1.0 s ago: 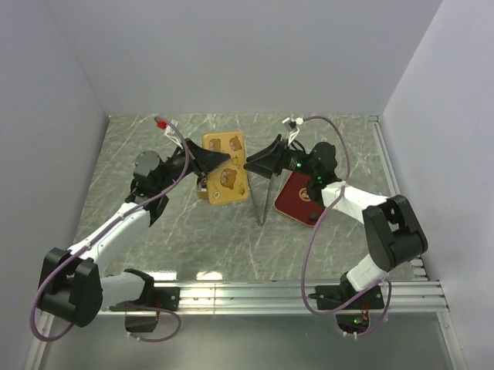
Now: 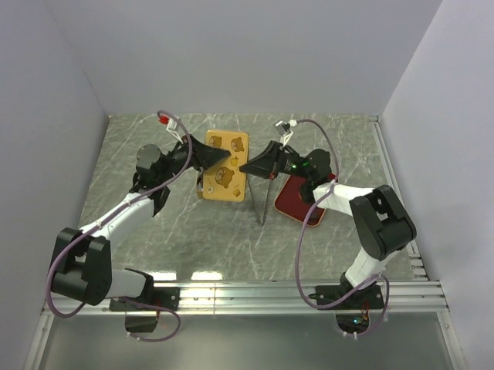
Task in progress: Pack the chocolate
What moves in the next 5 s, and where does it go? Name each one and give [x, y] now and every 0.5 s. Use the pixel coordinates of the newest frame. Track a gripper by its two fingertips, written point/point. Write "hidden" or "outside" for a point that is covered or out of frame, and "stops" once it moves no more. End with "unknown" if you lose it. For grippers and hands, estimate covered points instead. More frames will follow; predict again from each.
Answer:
yellow bear-print tin lid: [225, 166] [220, 169] [219, 167] [214, 167] [216, 162] [220, 162] [224, 164] [225, 165] [225, 164] stops
robot's left gripper: [227, 151]/[230, 152] [221, 154]/[224, 155] [220, 152]/[223, 152] [208, 163]/[218, 162] [192, 171]/[204, 169] [193, 173]/[204, 169] [190, 174]/[203, 168] [192, 173]/[206, 167] [192, 176]/[206, 170] [195, 175]/[209, 170] [197, 174]/[211, 169]
robot's right gripper: [239, 168]/[239, 168] [233, 171]/[233, 171] [229, 168]/[229, 168] [224, 170]/[224, 170] [225, 161]/[226, 161] [226, 164]/[226, 164] [230, 164]/[231, 164] [233, 164]/[234, 165] [234, 167]/[239, 170] [233, 166]/[239, 168] [227, 170]/[234, 172]

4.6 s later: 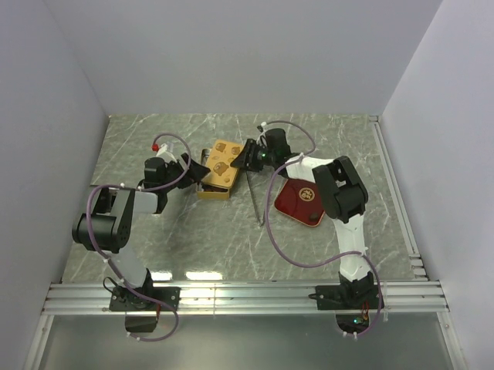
robot's left gripper: [196, 175]/[209, 169] [198, 174]/[211, 169] [199, 174]/[207, 171] [200, 172]/[204, 170] [201, 169]/[204, 168] [201, 168]/[206, 166] [201, 169]/[208, 165] [201, 170]/[208, 165] [200, 168]/[207, 163] [192, 176]/[205, 168] [179, 160]/[195, 154]
robot's right gripper: [231, 166]/[237, 168] [227, 172]/[234, 174] [225, 173]/[233, 174] [224, 173]/[233, 174] [224, 173]/[234, 174] [223, 173]/[234, 173] [222, 174]/[235, 173] [221, 174]/[235, 173] [221, 175]/[235, 174] [226, 171]/[242, 169] [245, 172]/[261, 170]

